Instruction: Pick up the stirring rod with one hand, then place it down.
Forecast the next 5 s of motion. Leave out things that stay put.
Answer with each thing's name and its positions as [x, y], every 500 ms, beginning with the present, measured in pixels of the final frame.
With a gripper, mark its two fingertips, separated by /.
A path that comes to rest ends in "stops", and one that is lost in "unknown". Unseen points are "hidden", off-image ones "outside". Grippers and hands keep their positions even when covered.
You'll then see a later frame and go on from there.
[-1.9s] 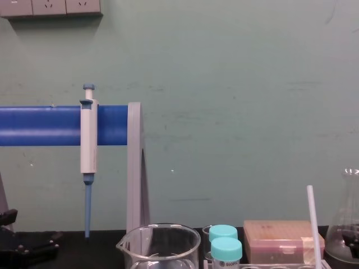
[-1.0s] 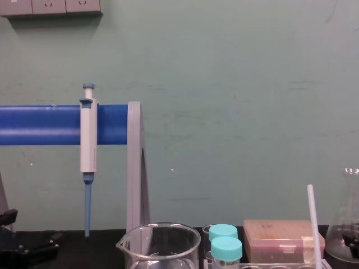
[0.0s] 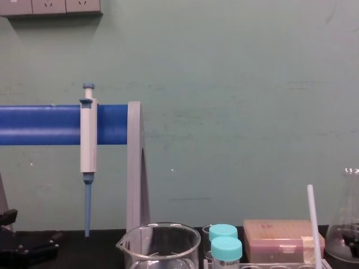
white stirring rod: [317, 258] [317, 258] [317, 258] [317, 258] [317, 258] [317, 258] [314, 257] [312, 257] [307, 248] [304, 225] [302, 203]
right black gripper: [344, 235]/[358, 221] [329, 231]/[354, 222] [315, 227]/[349, 223] [300, 223]/[341, 223] [286, 220]/[324, 220] [290, 219]/[323, 220] [298, 220]/[311, 220] [303, 220]/[307, 220] [300, 211]/[303, 210] [297, 188]/[301, 186] [296, 165]/[300, 162]

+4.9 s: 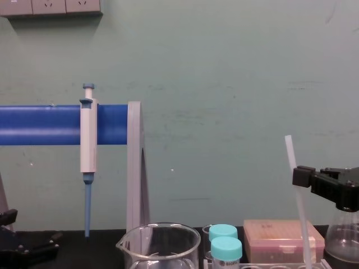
white stirring rod: [302, 214] [305, 160] [297, 125] [294, 113] [294, 117] [297, 118] [299, 119] [300, 121] [300, 124] stops
right black gripper: [294, 177]/[298, 174] [301, 118]/[304, 115] [293, 84]/[297, 82] [291, 74]/[295, 72] [291, 77]/[295, 75] [293, 78]/[297, 76] [296, 79]/[300, 77] [297, 80]/[301, 78] [297, 83]/[300, 81] stops

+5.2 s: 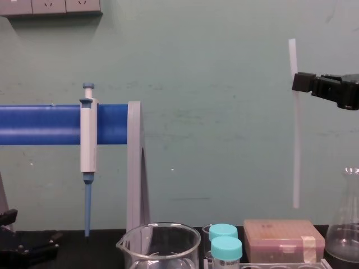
white stirring rod: [297, 124] [302, 133] [320, 166] [318, 191] [314, 198] [313, 215] [309, 231] [309, 245] [313, 250] [311, 251] [303, 253]
right black gripper: [294, 82]/[298, 80] [298, 88]/[302, 86] [316, 122]/[319, 119] [314, 150]/[318, 146] [310, 158]/[313, 155] [308, 177]/[311, 173] [305, 194]/[308, 190] [304, 210]/[307, 205] [306, 215]/[310, 211] [308, 213]/[316, 206] [310, 205]/[329, 192]

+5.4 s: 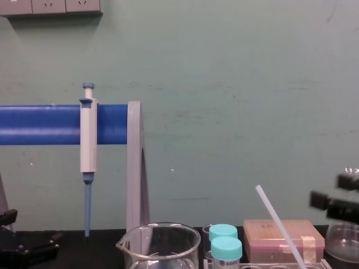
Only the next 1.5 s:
right black gripper: [312, 199]/[339, 181] [351, 225]/[358, 208] [352, 222]/[358, 206] [352, 221]/[358, 205]

